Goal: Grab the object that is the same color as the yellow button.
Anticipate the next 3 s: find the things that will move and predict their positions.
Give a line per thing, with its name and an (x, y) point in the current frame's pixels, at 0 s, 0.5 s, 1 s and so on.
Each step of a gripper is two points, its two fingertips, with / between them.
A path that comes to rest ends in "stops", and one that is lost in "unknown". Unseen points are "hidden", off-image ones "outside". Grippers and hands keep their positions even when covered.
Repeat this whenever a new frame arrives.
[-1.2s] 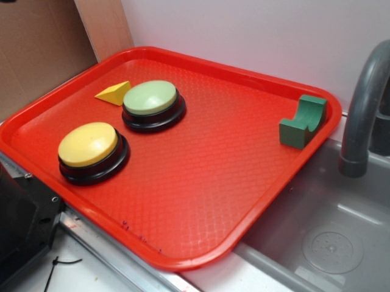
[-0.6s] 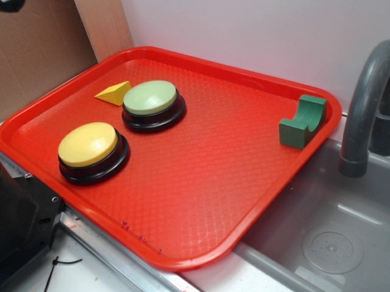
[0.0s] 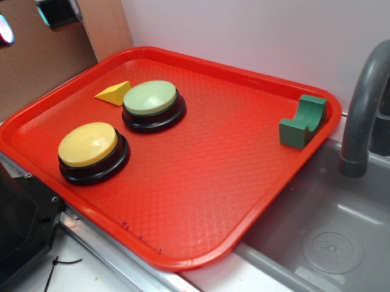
yellow triangular block: (115, 93) (115, 93) (115, 93) (116, 93) (118, 92) (122, 91) (123, 79)
robot's right gripper: (21, 49)/(76, 32) (64, 72)/(108, 48) (92, 90)/(120, 63) (109, 107)/(134, 82) (122, 110)/(148, 86) (127, 107)/(148, 89) (123, 96)/(152, 86)

